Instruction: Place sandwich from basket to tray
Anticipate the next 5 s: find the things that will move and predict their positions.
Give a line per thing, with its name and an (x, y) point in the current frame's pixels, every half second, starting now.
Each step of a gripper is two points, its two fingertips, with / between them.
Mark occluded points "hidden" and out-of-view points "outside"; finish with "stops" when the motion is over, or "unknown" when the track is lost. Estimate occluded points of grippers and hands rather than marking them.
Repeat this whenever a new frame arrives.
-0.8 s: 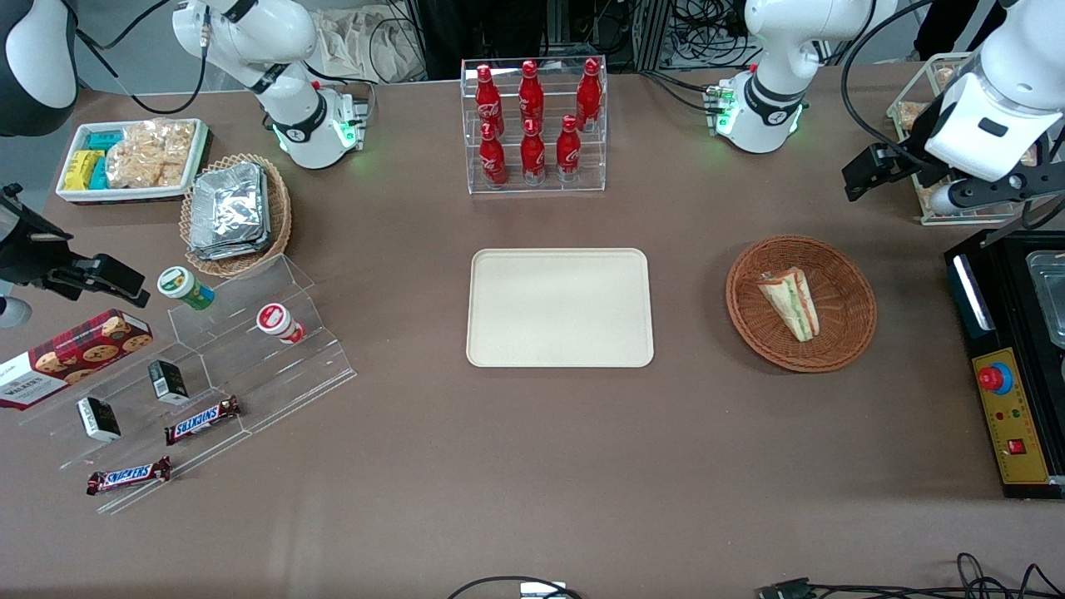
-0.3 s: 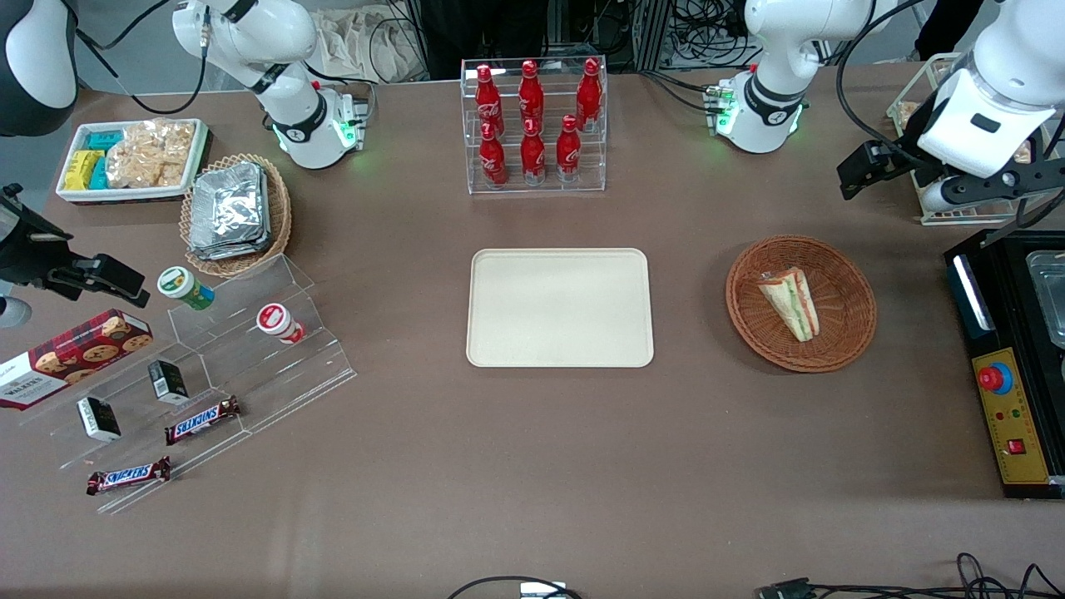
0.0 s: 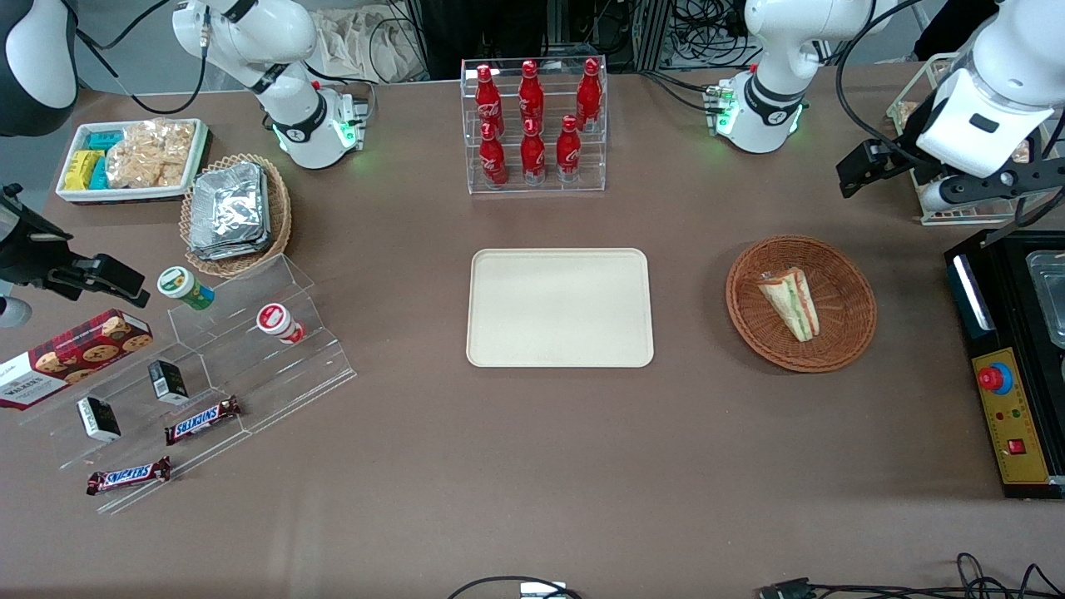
wrapped triangular sandwich: (790, 303) (790, 303) (790, 303) (790, 303) (790, 303) (790, 303) (790, 303) (790, 303) (799, 295) (840, 268) (839, 250)
gripper: (847, 190)/(915, 178) (853, 158)/(921, 140) (888, 147)/(959, 132) (887, 179)/(956, 170) (821, 263)/(874, 257) (795, 303)/(840, 292) (775, 306)/(815, 292) (781, 304)/(805, 296) (791, 300)/(802, 297) (839, 267)/(849, 264) (855, 250)/(868, 248)

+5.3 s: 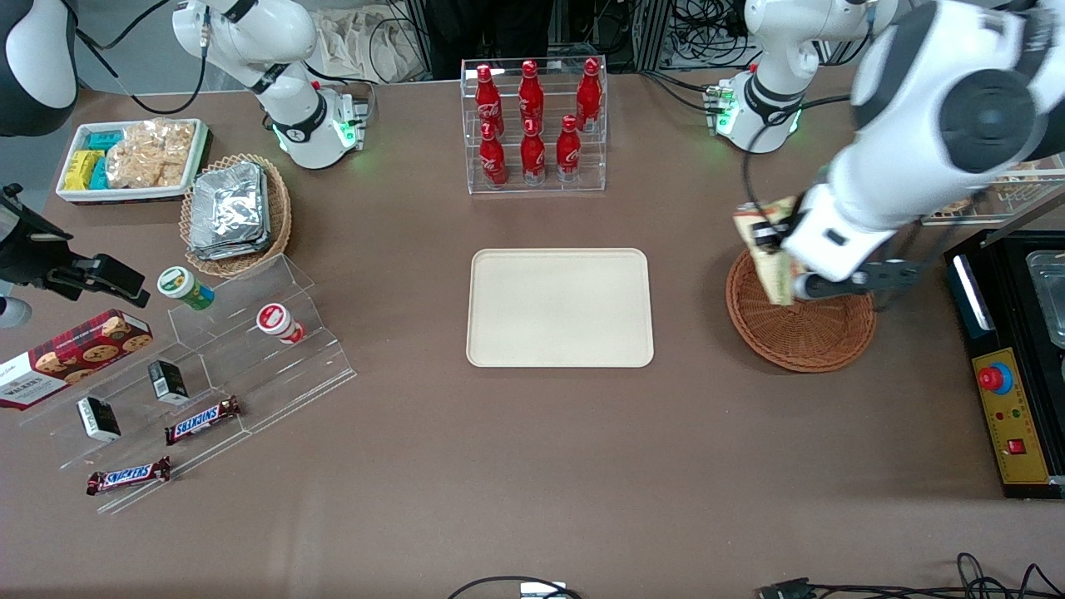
wrapped triangular sandwich: (772, 250) (664, 260) hidden (621, 308) stops
gripper: (771, 248)/(784, 246) (664, 263)/(676, 260) (625, 280)/(635, 280) (619, 295)/(628, 295) (613, 303)/(625, 304) (610, 307)/(651, 310) (628, 309)/(676, 307) (681, 275)/(740, 269) (790, 218)/(858, 215) (856, 203)/(925, 200) (864, 193)/(933, 189)

